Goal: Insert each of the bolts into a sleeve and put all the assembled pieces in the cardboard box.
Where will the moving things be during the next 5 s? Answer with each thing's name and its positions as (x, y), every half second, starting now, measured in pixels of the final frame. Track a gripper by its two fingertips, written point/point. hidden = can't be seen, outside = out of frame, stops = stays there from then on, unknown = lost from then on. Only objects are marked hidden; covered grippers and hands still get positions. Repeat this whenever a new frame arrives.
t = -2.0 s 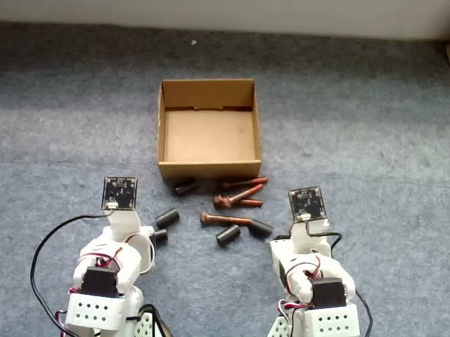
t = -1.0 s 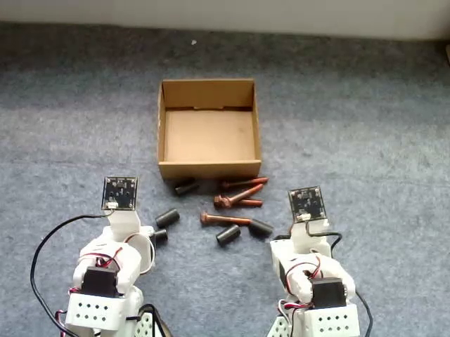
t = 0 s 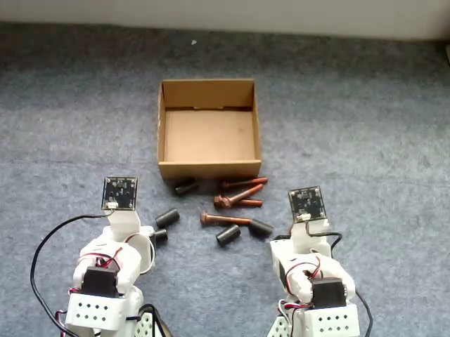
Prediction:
left gripper: (131, 234)/(137, 234) (139, 234)/(145, 236) (140, 234)/(145, 236) (125, 233)/(130, 234) stops
right gripper: (290, 234)/(295, 233) (291, 234)/(297, 232) (301, 210)/(307, 209) (307, 205)/(313, 203) (268, 214)/(275, 208) (253, 231)/(266, 217) (254, 237)/(267, 222) (254, 236)/(267, 221) (256, 235)/(266, 221) (257, 234)/(266, 222) (264, 226)/(272, 215)

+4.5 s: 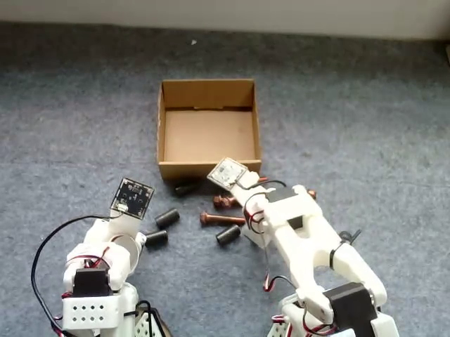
black sleeve: hidden hidden (274, 209) (273, 220) (279, 212) (302, 195) (319, 192) (326, 191) stops
copper bolt: (241, 195) (241, 195) (241, 195) (241, 195) (241, 195) (241, 195) (241, 195) hidden hidden hidden (196, 168)
left gripper: (123, 233)/(129, 235) (123, 233)/(129, 235) (123, 233)/(129, 235) (123, 233)/(129, 235) (124, 229)/(129, 231) (136, 207)/(143, 211) (182, 191)/(195, 204) (207, 186)/(220, 200) (217, 189)/(227, 200) (226, 192)/(234, 199) (194, 177)/(204, 185)
right gripper: (257, 234)/(266, 222) (264, 226)/(272, 215) (270, 219)/(278, 207) (272, 226)/(280, 215) (276, 217)/(287, 208) (294, 194)/(311, 194) (310, 190)/(328, 194) (316, 188)/(335, 194) stops

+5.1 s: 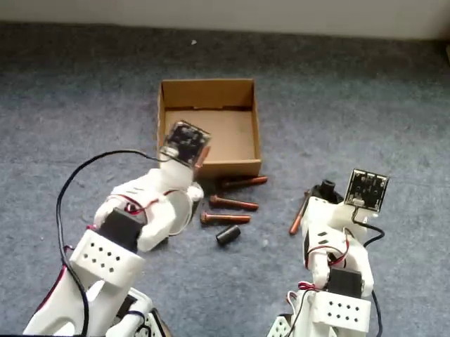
copper bolt: (196, 168) (173, 179) (151, 189) (146, 192) (147, 191) (148, 189) (148, 188) hidden (168, 192) (186, 178) (170, 189)
left gripper: (187, 174)/(198, 182) (169, 177)/(187, 181) (151, 180)/(176, 180) (139, 184)/(156, 186) (139, 183)/(153, 187) (143, 181)/(154, 187) (146, 179)/(156, 186) (153, 183)/(162, 190) (169, 178)/(179, 183) (179, 166)/(193, 164) (155, 178)/(179, 168)

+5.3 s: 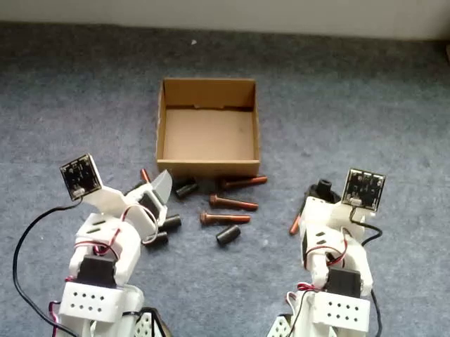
cardboard box: (209, 128) (209, 128) (209, 128) (209, 128) (209, 128) (209, 128) (210, 128) (211, 128) (217, 126) (221, 124) (221, 124)
left gripper: (143, 183)/(167, 171) (101, 170)/(112, 166) (105, 185)/(117, 190) (108, 192)/(120, 203) (122, 180)/(130, 195) (146, 175)/(146, 196) (150, 175)/(150, 193) (154, 175)/(153, 191) (167, 177)/(166, 191) (171, 177)/(169, 191) (157, 173)/(156, 187)

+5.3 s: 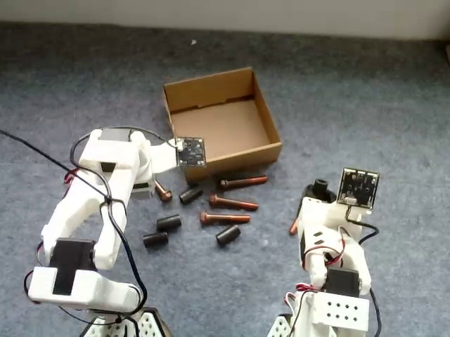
black sleeve: (320, 189) (320, 189) (319, 189) (319, 189) (319, 188) (317, 180) (314, 157) hidden hidden hidden (269, 178)
copper bolt: (155, 183) hidden hidden hidden hidden hidden hidden hidden hidden hidden (91, 146)
cardboard box: (221, 124) (221, 124) (221, 124) (221, 124) (221, 124) (221, 124) (221, 124) (220, 125) (212, 127) stops
left gripper: (148, 171)/(148, 185) (156, 173)/(156, 186) (164, 176)/(164, 187) (174, 174)/(174, 183) (177, 154)/(183, 161) (135, 154)/(145, 158) (100, 178)/(110, 179) (90, 183)/(100, 182) (89, 178)/(99, 177) (87, 165)/(98, 162) (85, 151)/(98, 147)
right gripper: (311, 186)/(329, 192) (311, 186)/(329, 192) (310, 186)/(329, 192) (310, 186)/(328, 192) (310, 185)/(328, 191) (308, 178)/(326, 182) (304, 154)/(321, 154) (296, 142)/(310, 140) (273, 148)/(288, 145) (268, 162)/(284, 158) (264, 176)/(280, 172)

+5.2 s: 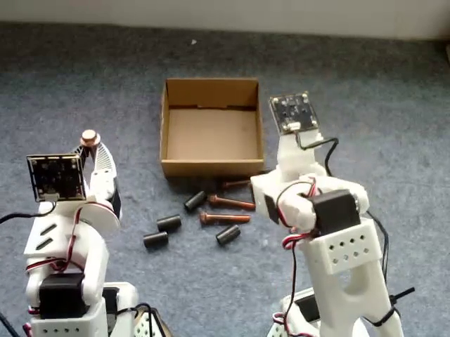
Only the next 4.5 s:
black sleeve: (269, 178) (259, 186) (233, 189) (202, 197) (189, 204) (187, 205) (187, 203) (189, 202) (193, 200) (199, 194)
copper bolt: (91, 146) (141, 147) (170, 160) (164, 163) (188, 172) (182, 166) (172, 179) (179, 177) (186, 180) (195, 182)
left gripper: (84, 145)/(98, 141) (130, 145)/(149, 146) (156, 156)/(177, 160) (145, 154)/(169, 159) (172, 161)/(193, 168) (169, 157)/(188, 162) (156, 172)/(177, 178) (163, 167)/(184, 173) (172, 171)/(192, 178) (184, 173)/(203, 183)
right gripper: (262, 181)/(278, 177) (249, 188)/(268, 185) (222, 192)/(241, 186) (192, 202)/(210, 191) (180, 212)/(195, 196) (178, 211)/(192, 193) (177, 210)/(192, 191) (180, 209)/(193, 190) (185, 206)/(198, 187) (192, 200)/(207, 180)

